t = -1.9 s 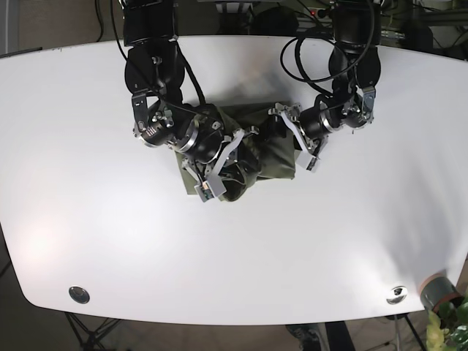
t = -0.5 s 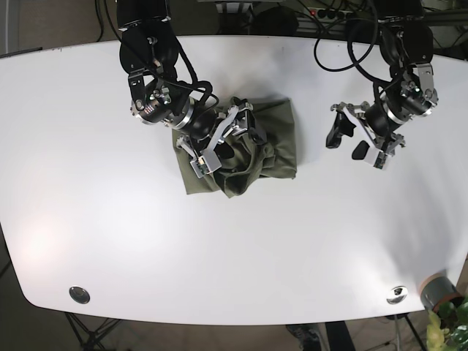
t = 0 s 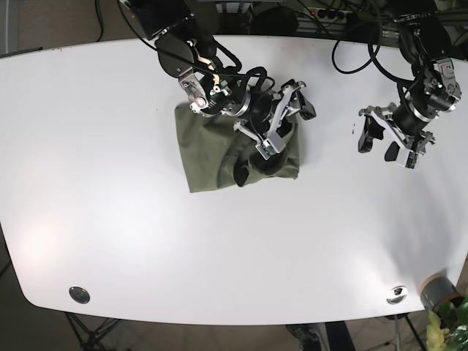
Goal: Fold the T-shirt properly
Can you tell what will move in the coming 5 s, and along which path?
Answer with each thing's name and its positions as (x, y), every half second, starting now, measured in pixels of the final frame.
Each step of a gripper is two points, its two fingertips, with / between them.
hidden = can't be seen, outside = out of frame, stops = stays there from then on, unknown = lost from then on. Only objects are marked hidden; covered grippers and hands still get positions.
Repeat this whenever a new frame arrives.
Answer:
olive green T-shirt: (238, 146) (243, 141) (244, 140) (244, 142) (244, 143) (244, 143) (244, 143) (245, 143) (247, 145) (251, 147) (254, 152)
robot's left gripper: (386, 160)/(363, 152) (388, 160)/(365, 152) (388, 159)/(364, 151) (388, 159)/(365, 151) (387, 160)/(364, 152) (340, 164)/(318, 150) (288, 148)/(267, 131) (265, 122)/(259, 117) (290, 128)/(285, 125) (302, 151)/(297, 147) (304, 177)/(298, 173)
robot's right gripper: (309, 118)/(288, 130) (297, 140)/(274, 152) (258, 154)/(235, 161) (299, 168)/(276, 175) (312, 185)/(289, 192) (296, 207)/(272, 216) (209, 207)/(202, 208) (192, 191)/(186, 191) (191, 187)/(185, 187) (190, 173)/(184, 174) (196, 148)/(190, 149)

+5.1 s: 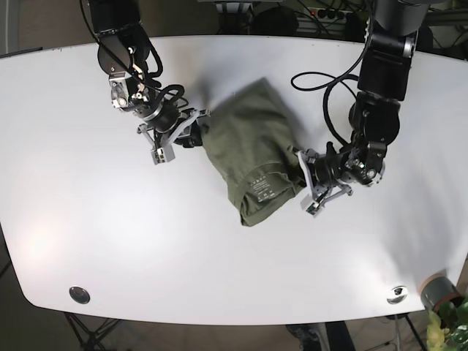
olive green T-shirt: (254, 153) (268, 159) (269, 159) (269, 159) (269, 159) (266, 162) (273, 167) (350, 169) (415, 151) (449, 139) (461, 129)
robot's left gripper: (300, 183)/(295, 179) (293, 208)/(287, 205) (296, 223)/(289, 218) (304, 220)/(268, 208) (276, 184)/(240, 171) (285, 169)/(251, 160) (291, 163)/(259, 154) (365, 162)/(335, 155) (432, 146)/(405, 138) outside/(444, 124) outside/(459, 117)
robot's right gripper: (198, 143)/(192, 144) (231, 128)/(225, 129) (233, 126)/(227, 128) (205, 144)/(198, 145) (184, 155)/(178, 155) (185, 156)/(179, 156) (184, 156)/(178, 156) (182, 155)/(176, 156) (181, 156)/(175, 156) (182, 163)/(175, 163) (183, 162)/(176, 163)

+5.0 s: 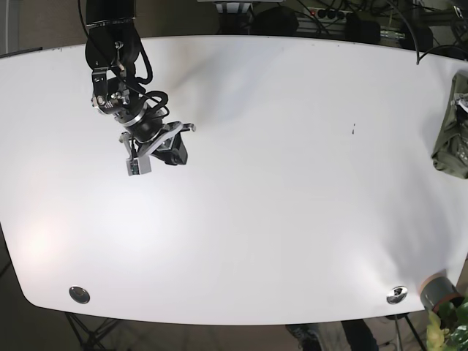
olive green T-shirt: (461, 129) hidden hidden hidden (463, 183) (463, 196) (461, 205) (460, 213) (461, 223) hidden hidden
robot's left gripper: outside/(459, 117) outside/(455, 127) outside/(454, 153) (434, 187)/(407, 181) (374, 154)/(343, 149) (357, 78)/(326, 72) (351, 3)/outside outside outside (332, 1)/outside (321, 12)/(301, 10)
robot's right gripper: (183, 162)/(176, 163) (181, 162)/(175, 162) (175, 166)/(168, 166) (152, 171)/(144, 173) (139, 139)/(132, 140) (141, 73)/(133, 74) (144, 5)/(137, 6) outside outside (171, 2)/(166, 2) (170, 19)/(164, 19)

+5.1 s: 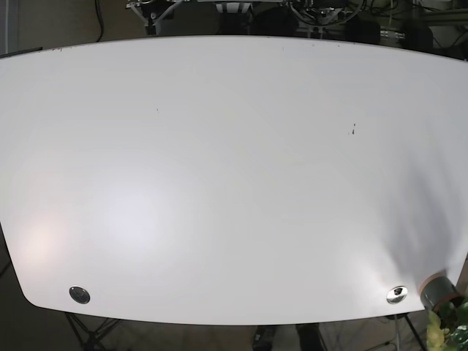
robot's right gripper: (170, 18)/(165, 19) (170, 19)/(164, 19) (170, 19)/(164, 19) (170, 19)/(164, 19) (170, 19)/(165, 19) (172, 16)/(166, 16) (179, 9)/(174, 9) (179, 9)/(174, 9) (179, 10)/(174, 10) stops

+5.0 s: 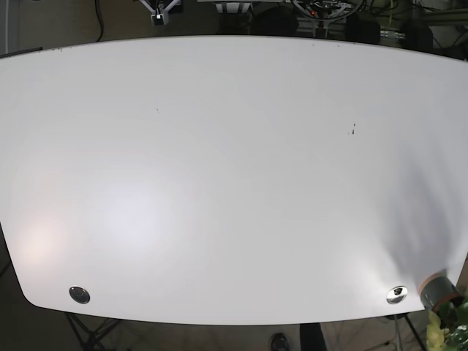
white printed T-shirt: hidden hidden (306, 343) (310, 336) (319, 323) (353, 325) (269, 272) (256, 205) stops
robot's left gripper: (325, 10)/(306, 8) (325, 10)/(306, 8) (325, 11)/(305, 9) (325, 11)/(305, 9) (324, 11)/(305, 9) (322, 11)/(303, 9) outside outside outside (360, 10)/(333, 8) (374, 54)/(347, 54)
robot's right gripper: (179, 12)/(174, 13) (179, 12)/(174, 12) (179, 12)/(174, 13) (179, 12)/(174, 13) (179, 12)/(173, 12) (179, 12)/(174, 13) outside outside outside outside (146, 44)/(138, 46)

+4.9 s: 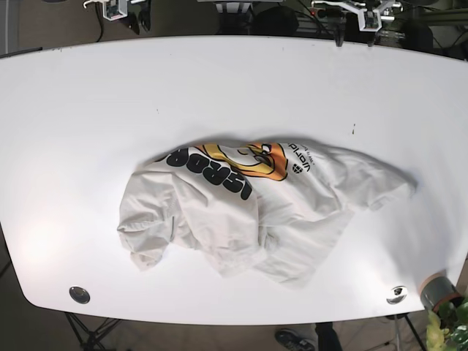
white printed T-shirt: (256, 205) (256, 205) (256, 205) (256, 205) (256, 205) (256, 205) (256, 205) (256, 205) (257, 204) (259, 203) (270, 207)
robot's left gripper: (371, 40)/(343, 40) (381, 87)/(353, 88) (393, 116)/(348, 120) (397, 151)/(354, 155) (395, 156)/(352, 160) (393, 151)/(351, 156) (390, 145)/(348, 150) (389, 144)/(348, 149) (389, 144)/(348, 149) (394, 149)/(352, 153) (404, 157)/(364, 164)
robot's right gripper: (146, 32)/(139, 34) (144, 79)/(136, 80) (143, 128)/(134, 130) (150, 184)/(118, 189) (166, 228)/(133, 241) (174, 220)/(148, 236) (167, 208)/(144, 226) (170, 217)/(147, 234) (167, 204)/(147, 217) (167, 202)/(165, 204) (144, 258)/(141, 260)

